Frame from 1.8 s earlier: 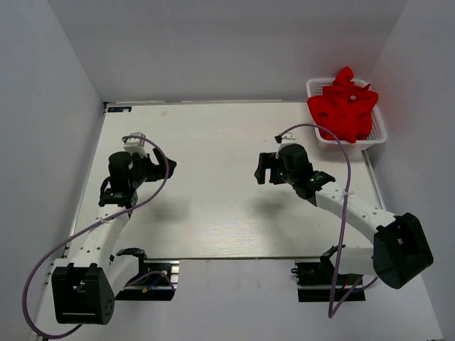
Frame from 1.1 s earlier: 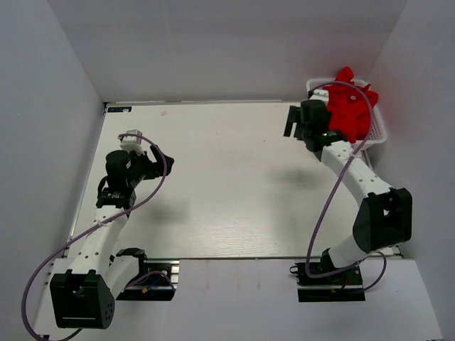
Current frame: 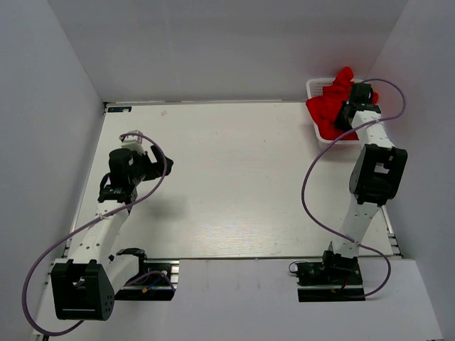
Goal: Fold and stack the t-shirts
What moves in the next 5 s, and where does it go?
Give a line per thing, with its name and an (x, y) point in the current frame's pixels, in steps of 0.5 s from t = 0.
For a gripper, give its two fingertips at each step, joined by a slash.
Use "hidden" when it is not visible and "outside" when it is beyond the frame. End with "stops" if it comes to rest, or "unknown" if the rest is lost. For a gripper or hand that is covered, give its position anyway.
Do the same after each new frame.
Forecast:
red t-shirt: (333, 117) (284, 95) (247, 127) (240, 182) (240, 183) (241, 183) (240, 180) (234, 151) (231, 109) (239, 115) (241, 109)
robot's left gripper: (151, 165)/(172, 161) (151, 159)/(172, 155) (139, 168)/(161, 158) (154, 177)/(174, 167) (190, 193)/(208, 192) (203, 195)/(209, 195) (207, 194)/(207, 194) (211, 147)/(211, 147) (183, 53)/(183, 53) (177, 43)/(177, 43) (213, 31)/(213, 31)
robot's right gripper: (338, 127)/(339, 127) (329, 73)/(332, 73) (248, 121)/(251, 119) (269, 175)/(289, 172) (271, 188)/(291, 187) (272, 216)/(291, 217) (258, 215)/(266, 215) (264, 163)/(264, 163) (315, 58)/(315, 58) (338, 33)/(338, 33) (301, 16)/(301, 16)

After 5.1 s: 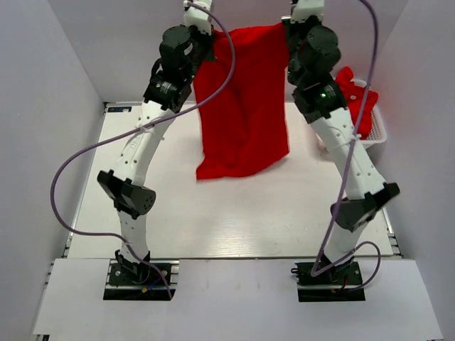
red t-shirt: (243, 103) (241, 134) (236, 160) (233, 169) (229, 166) (223, 163) (225, 164) (227, 166) stops
robot's left gripper: (212, 31)/(212, 31) (179, 90)/(179, 90) (156, 187)/(180, 182) (170, 180)/(194, 175) (173, 179)/(194, 172) (164, 159)/(183, 152) (180, 137)/(197, 132) (146, 167)/(168, 156) (145, 231)/(163, 215) (157, 214)/(160, 211) (159, 202)/(159, 202)
robot's right gripper: (307, 13)/(307, 13) (291, 93)/(291, 93) (245, 222)/(257, 211) (247, 173)/(267, 168) (257, 152)/(277, 152) (257, 169)/(276, 169) (246, 195)/(264, 195) (270, 185)/(290, 190) (283, 206)/(304, 214) (288, 215)/(308, 224) (287, 210)/(287, 210)

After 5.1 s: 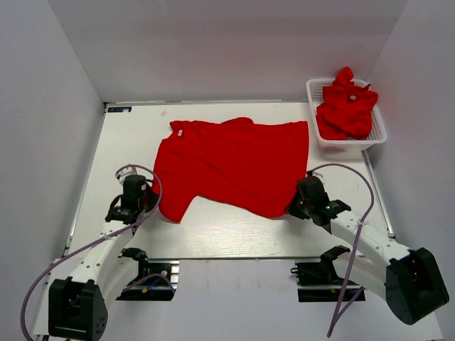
red t-shirt: (229, 166) (223, 140) (213, 127) (201, 149) (213, 179) (220, 182) (222, 181) (222, 184) (224, 190) stops
robot's left gripper: (158, 196)/(158, 196) (133, 122)/(133, 122) (62, 59)/(62, 59) outside (129, 57)/(129, 57) (170, 122)/(170, 122) (170, 115)/(170, 115) (166, 135)/(166, 135) (169, 165)/(169, 165) (178, 203)/(183, 201) (169, 181)/(188, 174)
robot's right gripper: (287, 207)/(287, 207) (308, 132)/(308, 132) (363, 83)/(363, 83) (402, 85)/(402, 85) (303, 108)/(303, 108) (282, 125)/(282, 125) (282, 113)/(282, 113) (288, 114)/(288, 114) (294, 123)/(294, 123) (293, 132)/(295, 132) (284, 135)/(304, 136)

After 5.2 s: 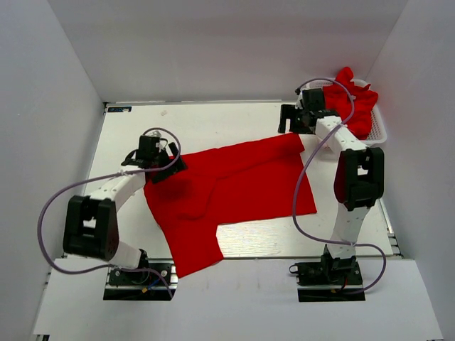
robot's left gripper: (167, 177)/(186, 167) (153, 172)/(172, 162) (162, 162)/(162, 162) (164, 149)/(164, 149) (158, 147)/(158, 147) (140, 153)/(159, 144) (134, 148)/(155, 137) (135, 160)/(156, 149) (135, 157)/(155, 147) stops
robot's right gripper: (280, 130)/(299, 131) (282, 134)/(302, 135) (286, 148)/(306, 151) (286, 150)/(305, 155) (287, 147)/(306, 153) (287, 144)/(305, 151) (289, 142)/(302, 148) (294, 146)/(297, 147) (298, 145)/(298, 145) (300, 151)/(300, 151) (292, 156)/(305, 163)

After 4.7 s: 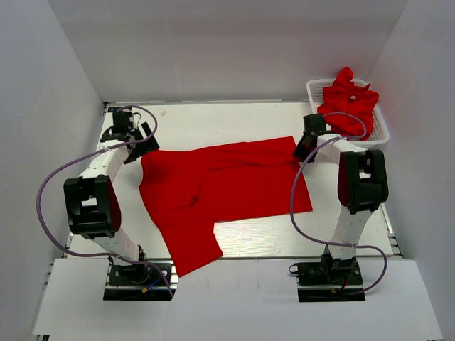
red t-shirt: (220, 192) (220, 192) (218, 187) (211, 167) (209, 161) stops
robot's left gripper: (136, 158)/(156, 148) (150, 155)/(169, 147) (156, 162)/(173, 153) (158, 130)/(174, 122) (149, 123)/(168, 115) (140, 196)/(159, 180) (146, 232)/(163, 214) (151, 224)/(161, 214) (159, 217)/(159, 217) (161, 208)/(161, 208) (161, 191)/(161, 191)
robot's right gripper: (296, 157)/(302, 160) (285, 145)/(304, 153) (270, 138)/(287, 144) (275, 120)/(291, 128) (271, 104)/(290, 105) (276, 153)/(296, 157) (276, 169)/(296, 174) (276, 172)/(296, 177) (276, 178)/(296, 183) (274, 189)/(289, 195) (283, 191)/(283, 191)

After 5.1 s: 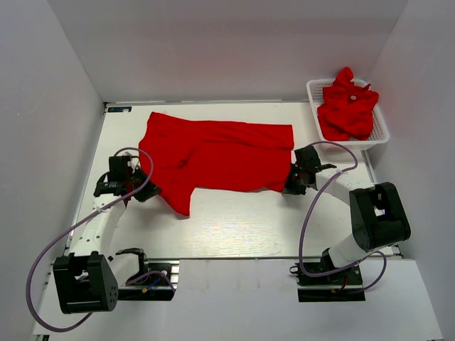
red t-shirt: (211, 158) (214, 154) (214, 148) (214, 144) (214, 141) (215, 140) (215, 140) (216, 140) (226, 151) (238, 165) (242, 168)
robot's left gripper: (161, 190)/(161, 190) (161, 171)/(161, 171) (161, 142)/(161, 142) (161, 119)/(161, 119) (155, 115)/(155, 115) (159, 120)/(162, 116) (156, 118)/(167, 103) (167, 141)/(181, 129) (182, 120)/(194, 109) (228, 117)/(241, 110) (224, 115)/(238, 109)
robot's right gripper: (283, 191)/(283, 191) (283, 176)/(283, 176) (282, 152)/(282, 152) (289, 147)/(289, 147) (291, 138)/(291, 138) (290, 136)/(291, 136) (273, 128)/(292, 130) (261, 134)/(278, 135) (253, 184)/(270, 182) (223, 235)/(230, 225) (212, 211)/(220, 198)

